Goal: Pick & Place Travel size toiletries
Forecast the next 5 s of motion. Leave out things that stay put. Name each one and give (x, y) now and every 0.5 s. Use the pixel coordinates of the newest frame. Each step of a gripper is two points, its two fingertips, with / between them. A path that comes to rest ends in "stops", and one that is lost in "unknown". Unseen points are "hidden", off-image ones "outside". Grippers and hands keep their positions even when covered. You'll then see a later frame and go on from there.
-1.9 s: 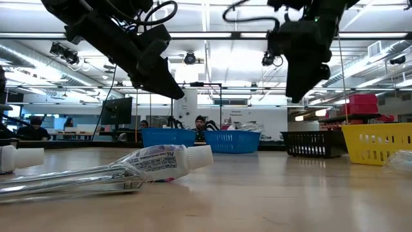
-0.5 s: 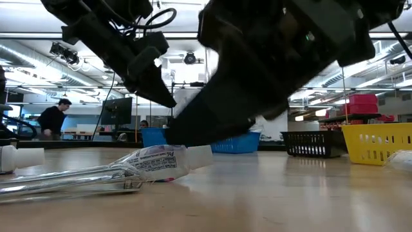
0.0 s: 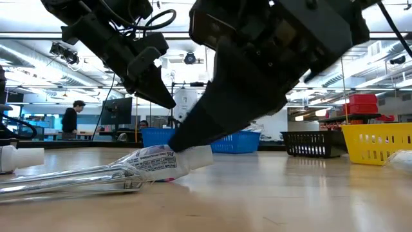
white toothpaste tube: (161, 164) (160, 155) (158, 147) (294, 89) (376, 94) (400, 117) hidden hidden hidden hidden hidden
plastic-wrapped toothbrush: (403, 161) (403, 161) (403, 161) (403, 161) (403, 161) (403, 161) (403, 161) (403, 161) (400, 161) (386, 163) (351, 154)
robot's left gripper: (171, 107)/(174, 106) (171, 107)/(174, 106) (171, 107)/(174, 106) (172, 107)/(175, 105) (171, 107)/(175, 105) (176, 103)/(179, 101) (185, 88)/(189, 86) (184, 85)/(185, 81) (181, 89)/(182, 86) stops
robot's right gripper: (170, 145)/(174, 149) (188, 171)/(183, 167) (202, 158)/(199, 157) (331, 66)/(328, 68) outside outside (334, 65)/(330, 74) (310, 32)/(304, 47) outside outside (372, 173)/(372, 173)

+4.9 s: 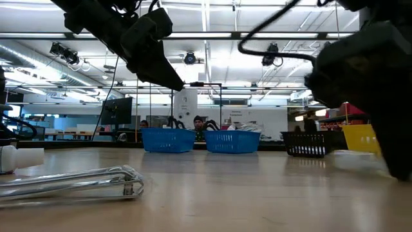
plastic-wrapped toothbrush: (375, 164) (273, 119) (231, 107) (231, 112) (231, 118) (234, 126) (234, 128) (234, 128) (234, 128) hidden hidden
silver nail clipper: (71, 185) (71, 185) (71, 185) (71, 185) (71, 185) (71, 185) (71, 185) (71, 185) (71, 185) (71, 184) (91, 177)
robot's left gripper: (181, 89)/(182, 86) (187, 82)/(189, 79) (189, 80)/(191, 77) (188, 81)/(191, 78) (188, 81)/(191, 78) (188, 81)/(190, 78) (185, 79)/(186, 74) (170, 71)/(169, 60) (135, 48)/(129, 35) (119, 48)/(112, 34) (118, 52)/(110, 39)
robot's right gripper: (403, 181)/(404, 181) (242, 95)/(242, 95) (234, 86)/(235, 87) (229, 110)/(230, 110) (227, 114)/(233, 116) (233, 105)/(242, 109) (221, 89)/(225, 94) (201, 30)/(203, 40) (172, 4)/(172, 32) (71, 186)/(92, 177) (107, 194)/(110, 191)

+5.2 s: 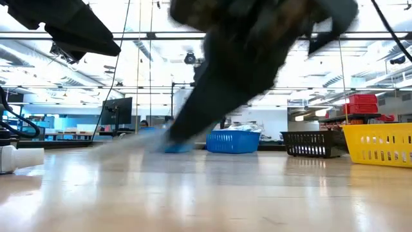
silver nail clipper: (138, 144) (268, 106) hidden hidden hidden hidden hidden hidden hidden hidden hidden
white toothpaste tube: (12, 159) (12, 159) (12, 159) (12, 159) (12, 159) (14, 158) (38, 149) (89, 129) (130, 114) (137, 119) (189, 118)
robot's left gripper: (118, 52)/(110, 39) (117, 53)/(110, 40) (116, 53)/(110, 40) (86, 59)/(72, 39) (32, 112)/(5, 99) (6, 181)/outside (59, 148)/(54, 148) (126, 123)/(124, 122) (148, 115)/(147, 113) (150, 116)/(149, 114) (151, 116)/(150, 112)
robot's right gripper: (162, 144)/(162, 145) (280, 89)/(282, 88) (320, 130)/(322, 128) (309, 130)/(315, 125) (267, 108)/(274, 108) (208, 55)/(213, 68) (180, 51)/(178, 65) (163, 92)/(166, 109) (163, 93)/(165, 108) (164, 98)/(165, 103) (193, 108)/(193, 111)

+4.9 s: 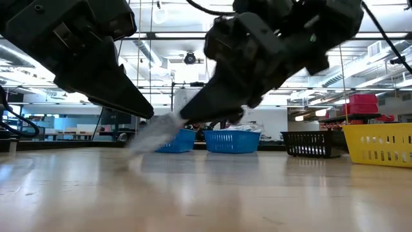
white toothpaste tube: (158, 133) (314, 61) (401, 94) hidden hidden hidden hidden hidden hidden hidden hidden
robot's left gripper: (152, 116)/(151, 112) (151, 117)/(150, 113) (163, 116)/(166, 112) (182, 102)/(185, 99) (179, 12)/(182, 4) outside (112, 23)/(109, 14) (117, 40)/(114, 33) (119, 48)/(116, 40) (119, 53)/(115, 46) (118, 65)/(114, 58)
robot's right gripper: (178, 114)/(178, 118) (321, 44)/(315, 50) outside/(406, 69) (407, 96)/(397, 98) outside outside outside (348, 21)/(342, 24) (333, 38)/(330, 40) (333, 50)/(329, 52) (332, 55)/(328, 56)

